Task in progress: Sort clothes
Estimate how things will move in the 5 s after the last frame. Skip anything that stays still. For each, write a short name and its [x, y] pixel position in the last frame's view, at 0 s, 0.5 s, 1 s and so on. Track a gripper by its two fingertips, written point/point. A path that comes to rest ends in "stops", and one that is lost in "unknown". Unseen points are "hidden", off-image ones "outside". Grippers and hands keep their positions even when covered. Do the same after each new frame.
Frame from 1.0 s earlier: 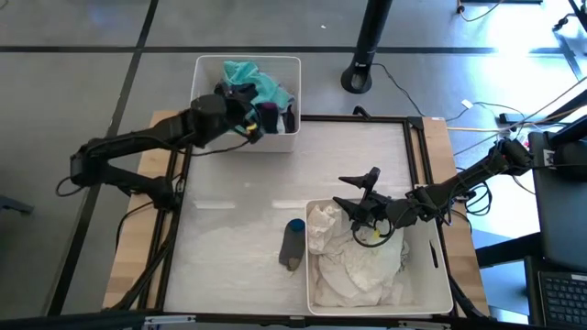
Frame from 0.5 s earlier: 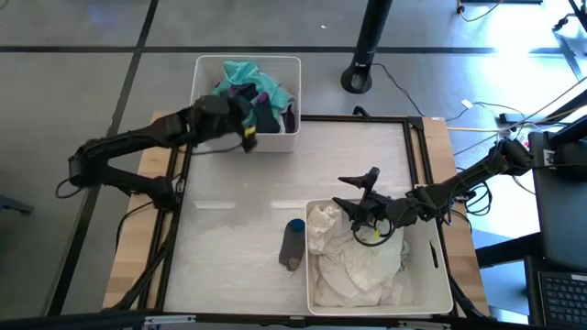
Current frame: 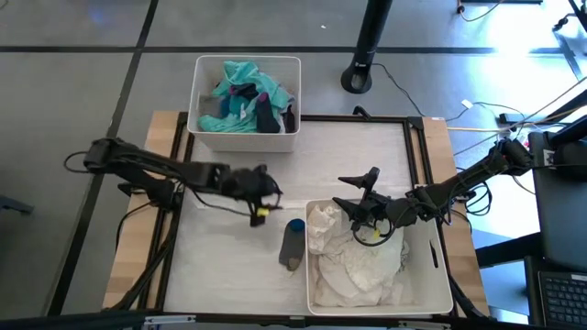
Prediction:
gray sock with blue toe: [293, 245] [293, 245] [289, 240] [281, 188] [274, 116] [273, 96] [284, 105] [289, 109] stops
robot's left gripper: [282, 192]/[282, 205] [293, 214]/[294, 226] [294, 222]/[294, 223] [286, 180]/[286, 180] [267, 95]/[268, 95] [264, 82]/[268, 85] [248, 112]/[252, 122] [232, 141]/[235, 150] [239, 157]/[241, 165] [237, 169]/[238, 174] [233, 175]/[233, 176]
robot's right gripper: [333, 198]/[338, 179] [333, 198]/[338, 179] [333, 198]/[338, 179] [333, 198]/[338, 179] [333, 197]/[339, 178] [333, 197]/[339, 178] [331, 205]/[335, 185] [338, 174]/[342, 154] [362, 159]/[363, 157] [374, 164]/[374, 163] [372, 169]/[372, 168]

